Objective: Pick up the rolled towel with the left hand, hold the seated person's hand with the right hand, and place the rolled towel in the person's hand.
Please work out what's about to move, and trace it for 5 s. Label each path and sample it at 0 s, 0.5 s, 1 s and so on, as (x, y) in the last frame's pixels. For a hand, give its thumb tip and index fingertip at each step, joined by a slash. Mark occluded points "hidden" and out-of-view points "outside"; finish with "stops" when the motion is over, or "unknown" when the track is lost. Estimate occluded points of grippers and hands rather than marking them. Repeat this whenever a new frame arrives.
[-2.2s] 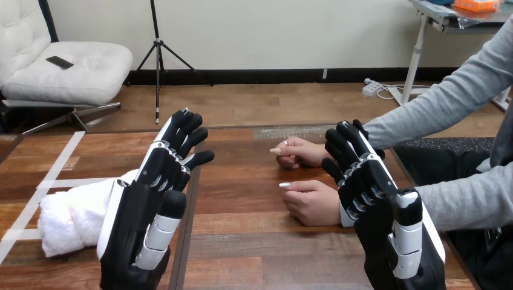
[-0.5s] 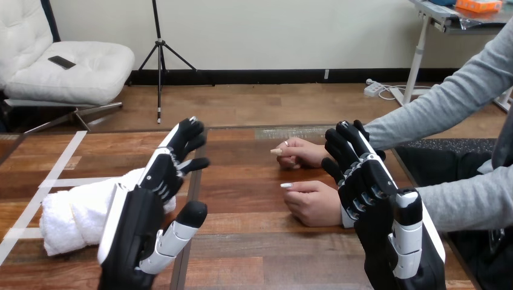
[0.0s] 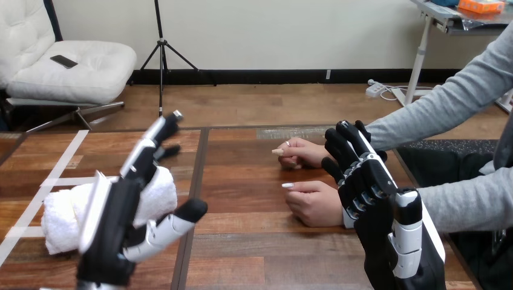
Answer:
left robot hand: (203, 205)/(179, 115) (204, 191)/(167, 91) (204, 186)/(168, 91) (205, 180)/(169, 91) (203, 179)/(168, 96) (200, 179)/(168, 100) (195, 180)/(164, 107) (191, 187)/(159, 118) (186, 198)/(155, 132) (181, 204)/(149, 141) (177, 209)/(144, 145)

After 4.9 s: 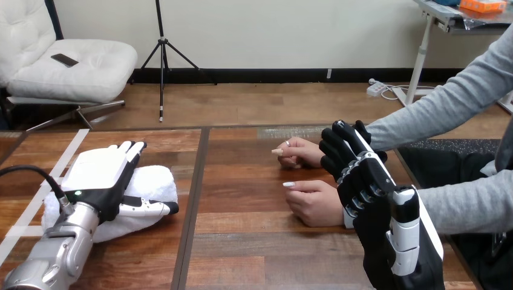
rolled white towel: (109, 207) (109, 207) (109, 207) (109, 207) (109, 207) (109, 207) (109, 207) (109, 207) (110, 208) (114, 209) (124, 207)
left robot hand: (178, 207)/(145, 144) (173, 215)/(142, 150) (169, 217)/(140, 153) (168, 217)/(140, 156) (166, 219)/(142, 162) (163, 221)/(141, 168) (159, 224)/(140, 173) (154, 228)/(142, 176) (155, 229)/(145, 177) (159, 229)/(148, 176) (171, 221)/(155, 170)

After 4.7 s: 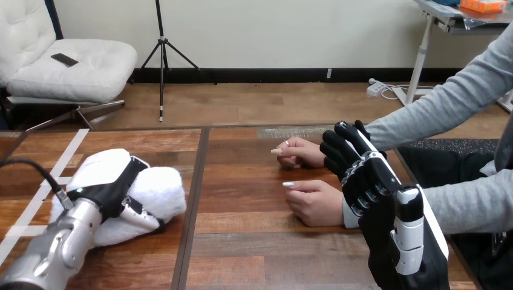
rolled white towel: (118, 207) (128, 206) (139, 212) (154, 219) (171, 219) (175, 207) (171, 188) (171, 178) stops
left robot hand: (163, 227)/(151, 175) (176, 217)/(158, 167) (186, 216)/(160, 164) (200, 218)/(169, 166) (218, 214)/(176, 164) (221, 203)/(168, 153) (221, 189)/(151, 135) (223, 185)/(146, 124) stops
right robot hand: (409, 189)/(341, 124) (409, 189)/(341, 125) (408, 193)/(341, 128) (406, 193)/(341, 129) (399, 195)/(338, 132) (379, 190)/(327, 143) (373, 175)/(324, 143) (367, 159)/(328, 130) (358, 165)/(330, 131) (347, 176)/(332, 137) (340, 188)/(335, 145)

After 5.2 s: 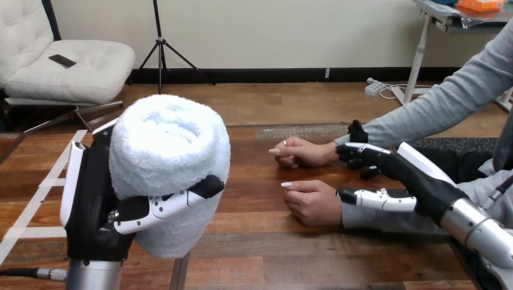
right robot hand: (337, 194)/(336, 149) (334, 205)/(336, 161) (335, 219)/(337, 171) (339, 228)/(337, 176) (343, 236)/(336, 179) (345, 238)/(335, 182) (348, 241)/(335, 184) (347, 238)/(337, 184) (346, 235)/(341, 183) (342, 232)/(344, 182) (337, 220)/(345, 183)
human hand (nearer) on the left: (282, 184)/(284, 197) (283, 185)/(285, 197) (284, 187)/(285, 199) (283, 186)/(285, 198) (283, 186)/(285, 198) (278, 187)/(282, 199) (270, 192)/(277, 202) (268, 194)/(275, 203) stops

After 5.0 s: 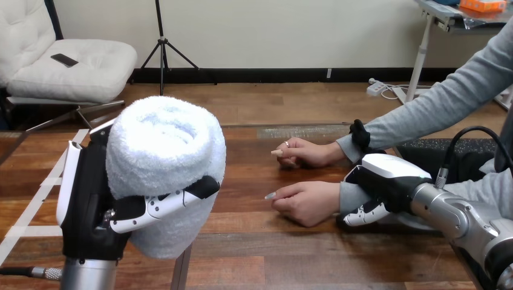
rolled white towel: (165, 175) (165, 175) (165, 175) (165, 175) (165, 175) (165, 175) (165, 175) (165, 174) (164, 168) (166, 159) (174, 154)
left robot hand: (218, 183)/(139, 120) (217, 183)/(139, 120) (217, 183)/(139, 120) (217, 183)/(139, 120) (217, 183)/(138, 120) (217, 183)/(138, 120) (217, 183)/(138, 120) (217, 181)/(138, 119) (214, 170)/(136, 116) (213, 155)/(138, 111) (217, 146)/(147, 108)
right robot hand: (337, 220)/(345, 183) (334, 215)/(345, 183) (334, 213)/(345, 182) (333, 209)/(345, 179) (333, 204)/(346, 175) (334, 201)/(346, 171) (334, 198)/(346, 168) (333, 196)/(345, 166) (331, 196)/(343, 165) (329, 200)/(340, 167) (327, 205)/(338, 171)
human hand (nearer) on the left: (266, 196)/(272, 204) (266, 195)/(272, 203) (266, 188)/(271, 198) (268, 177)/(272, 188) (270, 168)/(273, 179) (271, 162)/(273, 174) (272, 158)/(273, 170) (272, 154)/(273, 167) (270, 151)/(273, 165) (269, 155)/(271, 169) (267, 159)/(263, 176)

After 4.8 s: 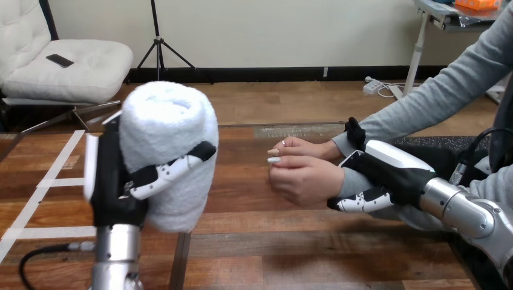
rolled white towel: (170, 155) (180, 153) (188, 151) (194, 148) (196, 141) (198, 132) (203, 123) (210, 119) (227, 123) (241, 127) (246, 131)
left robot hand: (214, 148)/(142, 109) (221, 143)/(155, 107) (227, 137)/(165, 106) (231, 131)/(173, 103) (232, 123)/(174, 99) (234, 113)/(175, 91) (239, 104)/(179, 83) (245, 100)/(186, 80) (261, 105)/(204, 85) (275, 109)/(218, 89) (281, 114)/(224, 94)
right robot hand: (328, 203)/(338, 170) (326, 207)/(337, 173) (325, 211)/(334, 177) (324, 214)/(332, 179) (322, 215)/(330, 179) (321, 216)/(329, 179) (320, 216)/(328, 179) (319, 214)/(326, 178) stops
human hand (nearer) on the left: (269, 159)/(269, 174) (265, 159)/(253, 179) (261, 165)/(248, 192) (259, 169)/(242, 203) (256, 167)/(236, 205) (256, 164)/(233, 203) (257, 157)/(232, 198) (260, 148)/(228, 191) (268, 147)/(230, 187) (275, 148)/(233, 184) (278, 153)/(232, 185)

